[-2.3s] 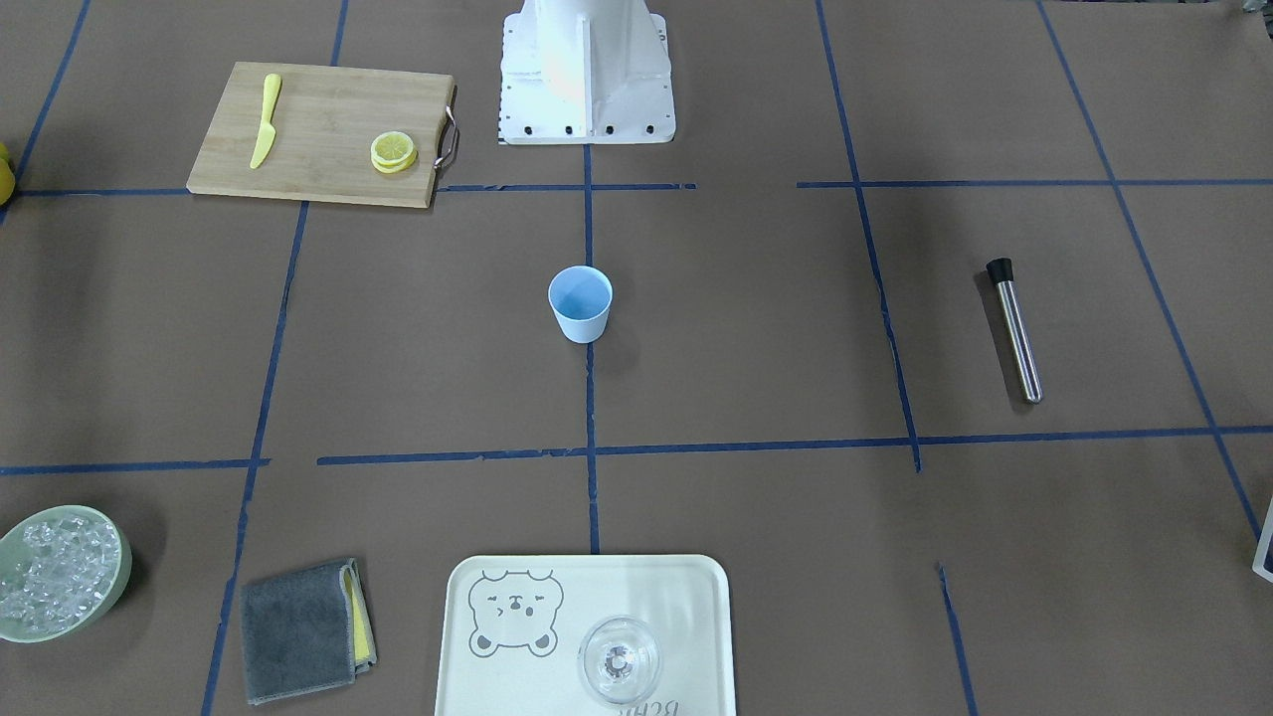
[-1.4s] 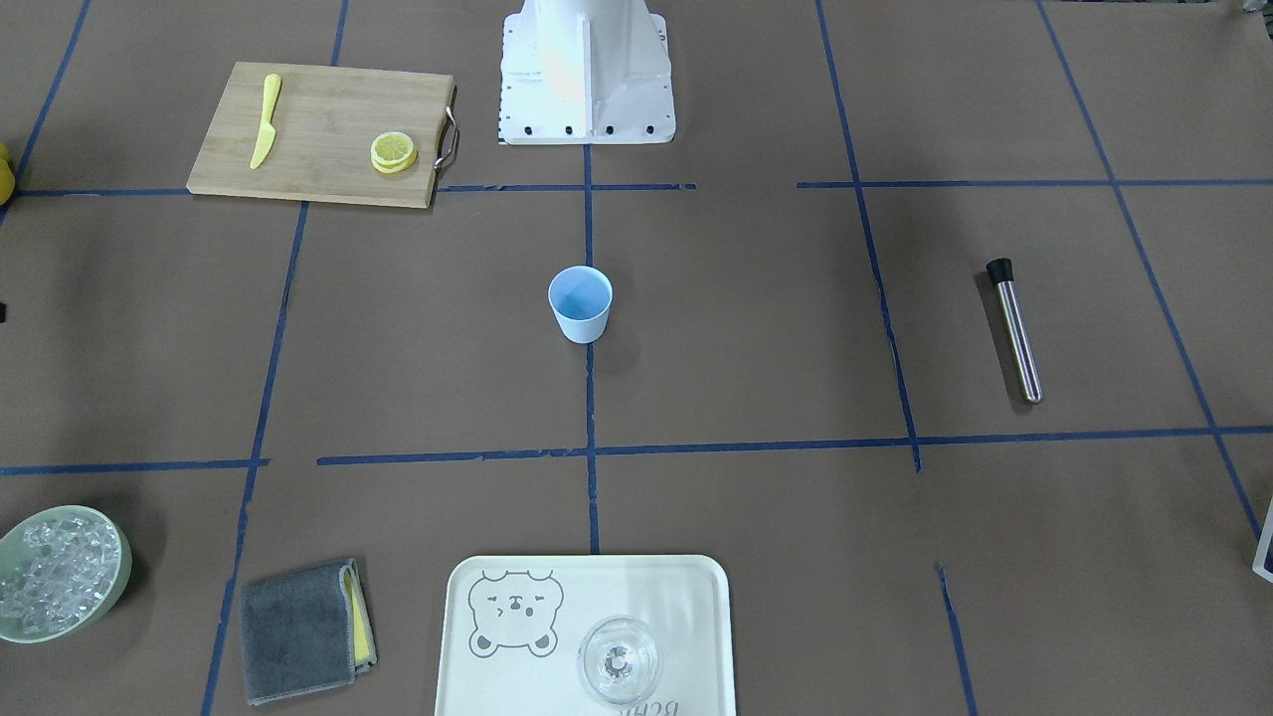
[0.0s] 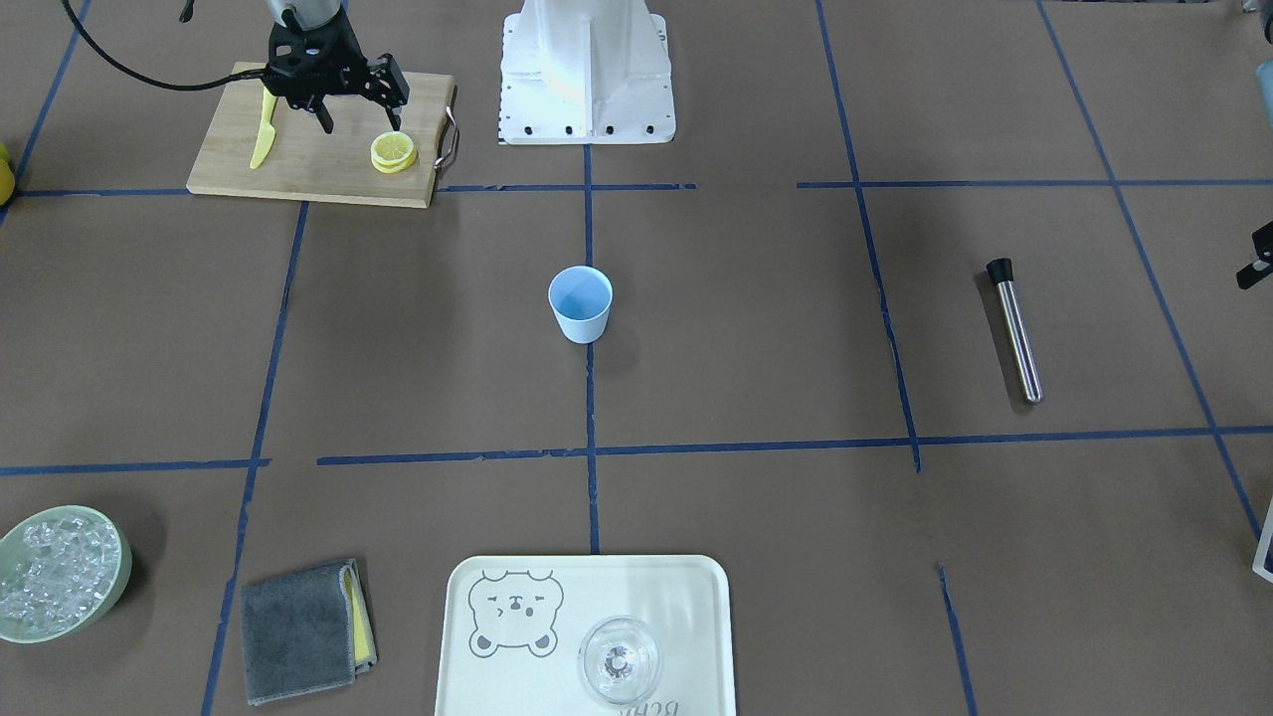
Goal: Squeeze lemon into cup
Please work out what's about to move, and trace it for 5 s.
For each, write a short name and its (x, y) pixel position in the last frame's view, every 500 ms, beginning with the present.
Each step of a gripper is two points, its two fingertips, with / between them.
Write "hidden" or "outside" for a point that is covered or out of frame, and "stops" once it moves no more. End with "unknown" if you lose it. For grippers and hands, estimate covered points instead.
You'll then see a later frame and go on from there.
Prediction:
yellow lemon slice: (394, 147) (394, 147) (393, 148) (390, 148) (388, 149) (385, 155) (382, 161) (380, 157) (379, 153) (401, 168) (453, 205)
robot's left gripper: outside/(1243, 286) outside/(1216, 288) outside/(1216, 286) outside/(1217, 285) outside/(1217, 285) outside/(1217, 285) outside/(1216, 284) outside/(1216, 283) outside/(1217, 280) stops
robot's right gripper: (396, 129)/(334, 131) (419, 136)/(359, 137) (416, 148)/(357, 148) (417, 153)/(362, 153) (413, 158)/(371, 158) (398, 163)/(376, 163) (396, 162)/(375, 162) (398, 160)/(370, 160) (399, 155)/(370, 155) (402, 155)/(372, 156) (436, 176)/(405, 175)

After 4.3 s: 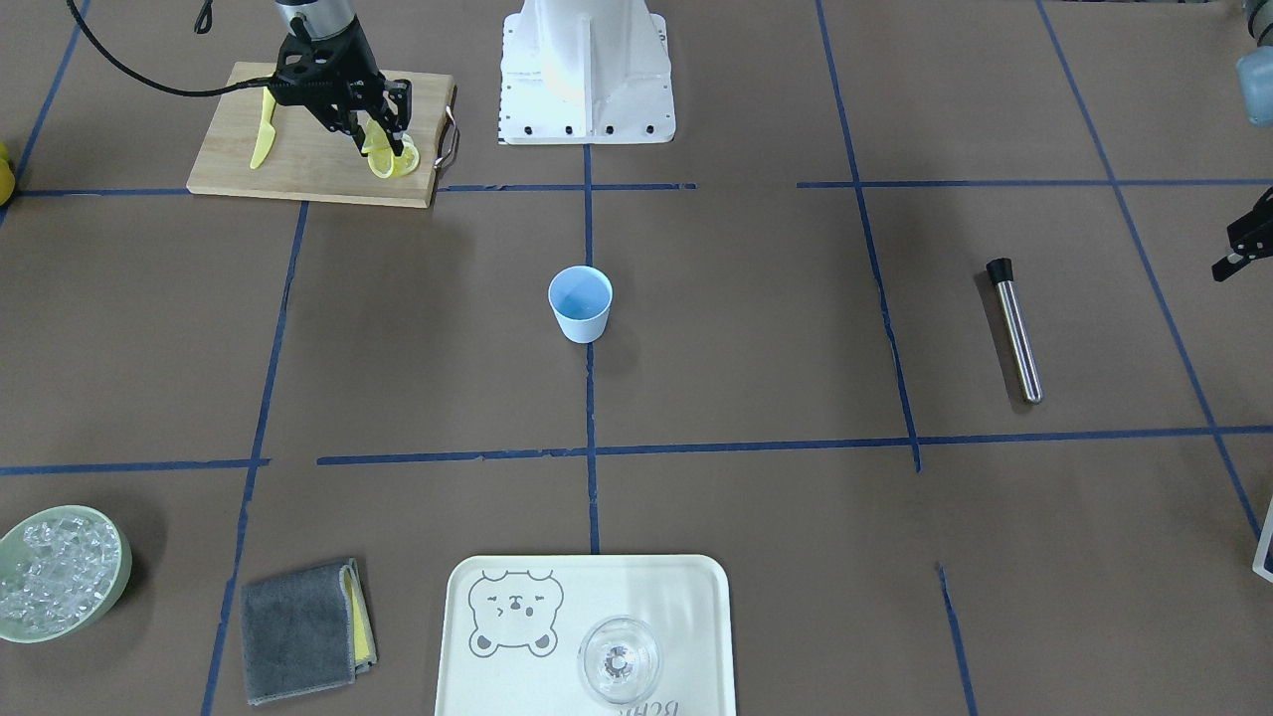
yellow lemon slice: (378, 151) (429, 188) (480, 225) (531, 261) (547, 278) (561, 294) (576, 309) stops
robot's left gripper: outside/(1217, 277) outside/(1216, 271) outside/(1216, 272) outside/(1216, 271) outside/(1216, 271) outside/(1216, 270) outside/(1212, 274) (1150, 348)/(1079, 342) (1075, 377)/(1007, 374) (1049, 378)/(987, 374) (1030, 377)/(998, 374)
robot's right gripper: (399, 154)/(370, 154) (415, 162)/(385, 163) (479, 205)/(447, 202) (550, 265)/(516, 261) (592, 294)/(557, 288) (596, 297)/(548, 289) (602, 290)/(543, 281) (488, 290)/(417, 282) (426, 296)/(353, 289) stops

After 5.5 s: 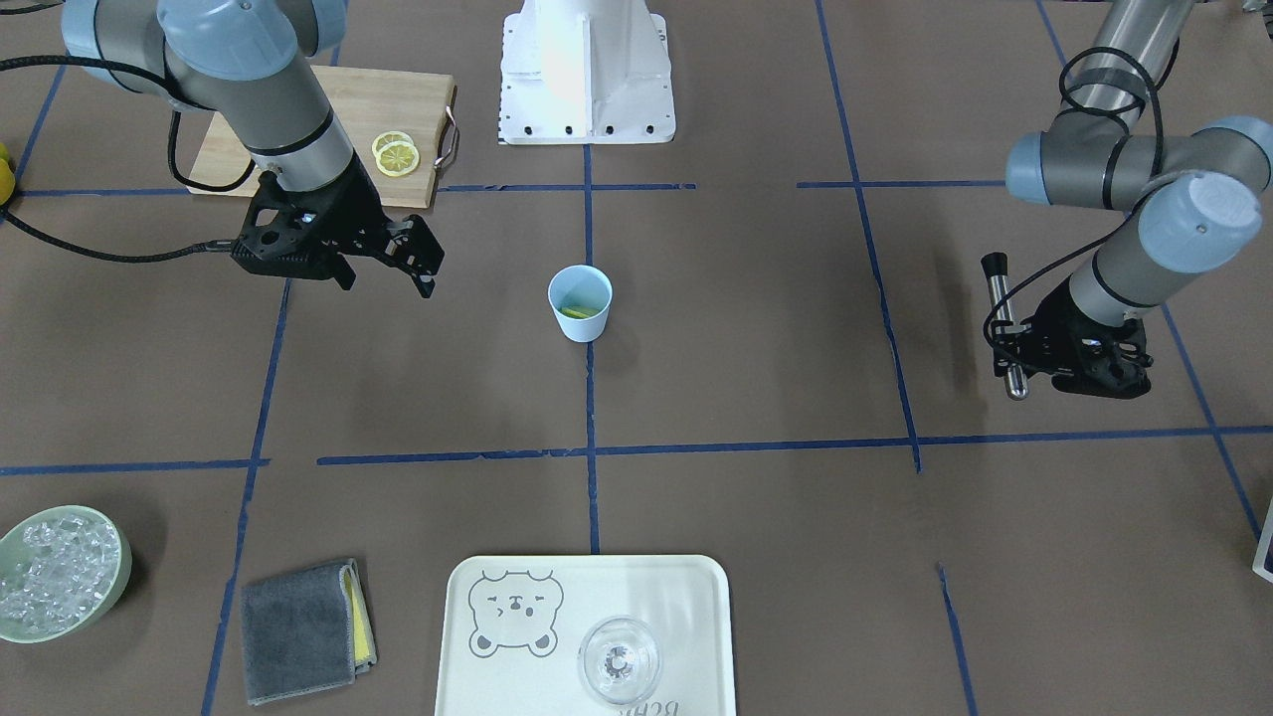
steel muddler with black tip: (1005, 324) (883, 299) (761, 274) (677, 263) (629, 265) (583, 267) (578, 282) (575, 277) (572, 262) (569, 253) (620, 261)
robot's left gripper: (1018, 374)/(997, 372) (938, 352)/(914, 345) (723, 296)/(701, 283) (623, 288)/(599, 273) (596, 273)/(570, 260) (590, 268)/(564, 258) (582, 283)/(558, 274) (583, 301)/(559, 293) (577, 289)/(553, 280) (572, 250)/(545, 238) (610, 294)/(583, 278)
robot's right gripper: (427, 294)/(355, 286) (406, 284)/(333, 277) (366, 292)/(293, 282) (347, 298)/(274, 286) (297, 305)/(220, 297) (226, 304)/(144, 300) (215, 303)/(133, 299) stops

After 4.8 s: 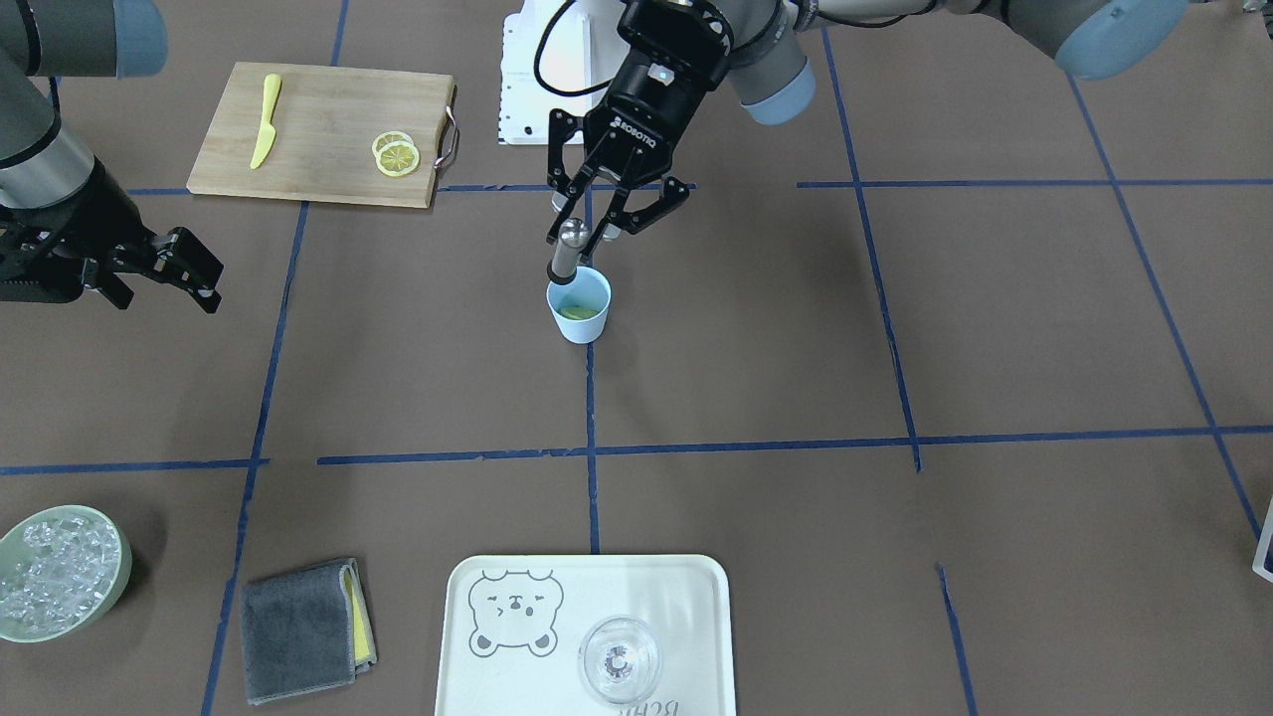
steel muddler with black tip: (567, 251) (715, 281) (864, 312) (956, 326) (997, 325) (1036, 324) (1029, 324) (1022, 324) (1015, 324) (1008, 323) (1002, 322)
robot's left gripper: (575, 260)/(548, 244) (709, 362)/(684, 348) (883, 377)/(861, 370) (1001, 373)/(980, 371) (1054, 370)/(1033, 371) (1057, 369)/(1036, 371) (1056, 372)/(1035, 374) (1052, 374)/(1031, 375) (1030, 370)/(1009, 371) (1028, 369)/(998, 370) (1033, 364)/(980, 364)

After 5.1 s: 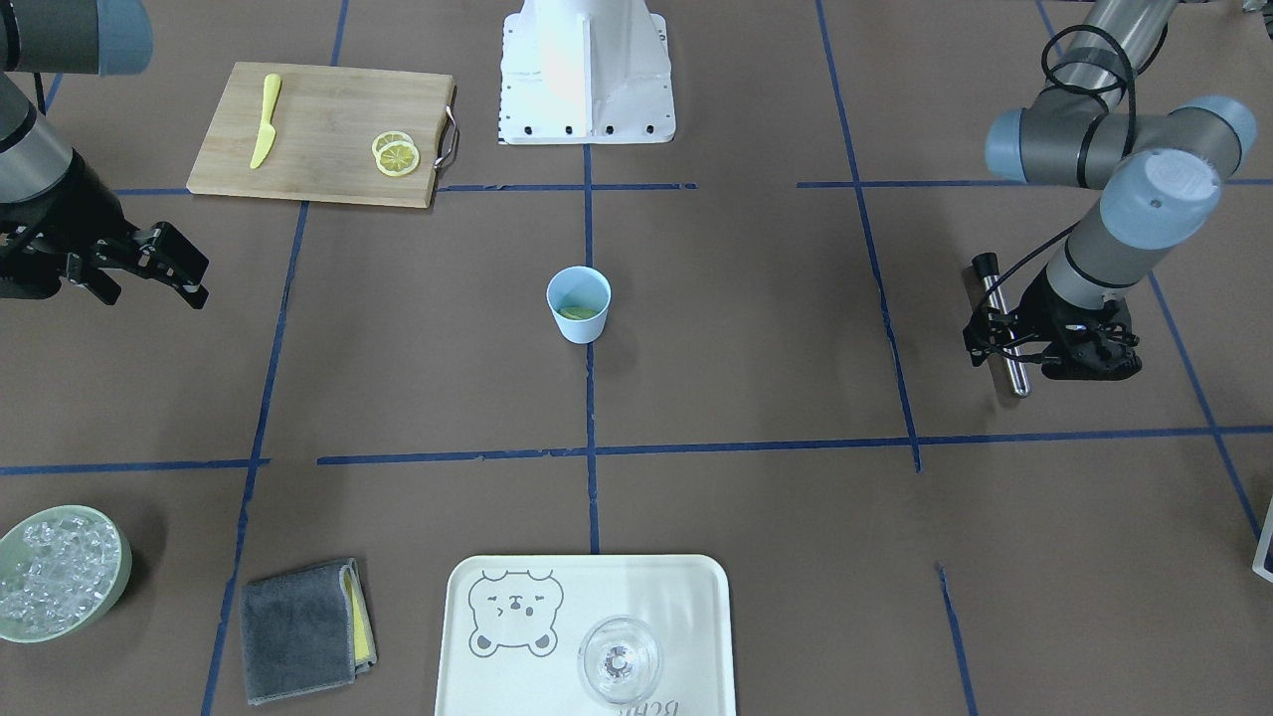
robot's left gripper: (1037, 362)/(977, 362) (1140, 354)/(1061, 347) outside/(1231, 291) outside outside outside outside outside outside outside outside
robot's right gripper: (202, 302)/(121, 298) (135, 312)/(48, 311) outside outside outside outside outside outside outside stops

